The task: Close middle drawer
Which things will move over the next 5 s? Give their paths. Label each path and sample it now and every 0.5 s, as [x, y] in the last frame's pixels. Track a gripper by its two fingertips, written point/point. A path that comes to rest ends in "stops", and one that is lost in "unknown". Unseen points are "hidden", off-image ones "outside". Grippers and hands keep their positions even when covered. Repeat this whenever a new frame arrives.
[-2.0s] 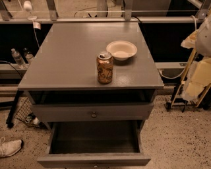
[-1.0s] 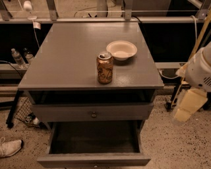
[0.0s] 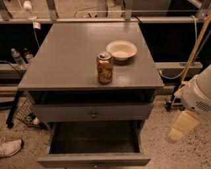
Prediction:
robot gripper: [175, 94]/[170, 140] [173, 120]/[159, 160] [164, 139]/[147, 168] [156, 145]/[143, 168] [154, 146]/[144, 168] [157, 148]/[148, 168] [157, 151]/[150, 168] [154, 154]/[150, 168] [147, 161]/[149, 168] [146, 165]/[147, 168] [145, 167]/[146, 168]

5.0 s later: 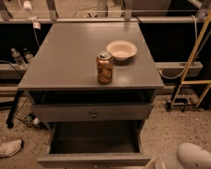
gray drawer with metal knob: [95, 143] [95, 143] [95, 143] [95, 143] [95, 141] [95, 139] [95, 137] [95, 134] [95, 132] [95, 130] [96, 127]
robot gripper: [145, 167]/[146, 168] [143, 167]/[144, 168] [139, 167]/[140, 168] [135, 167]/[136, 168] [133, 165]/[135, 168] [132, 162]/[134, 165] [130, 159]/[132, 162] [125, 156]/[127, 159] [123, 153]/[125, 156] [122, 150]/[124, 153] [122, 145]/[124, 148]

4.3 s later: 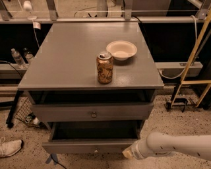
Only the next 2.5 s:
gray drawer with metal knob: [95, 132] [96, 128] [96, 124] [96, 120] stops
robot gripper: [123, 152]/[125, 155] [122, 147]/[124, 150] [121, 141]/[124, 145] [121, 136]/[123, 140] [120, 135]/[122, 138] [120, 134]/[122, 138]

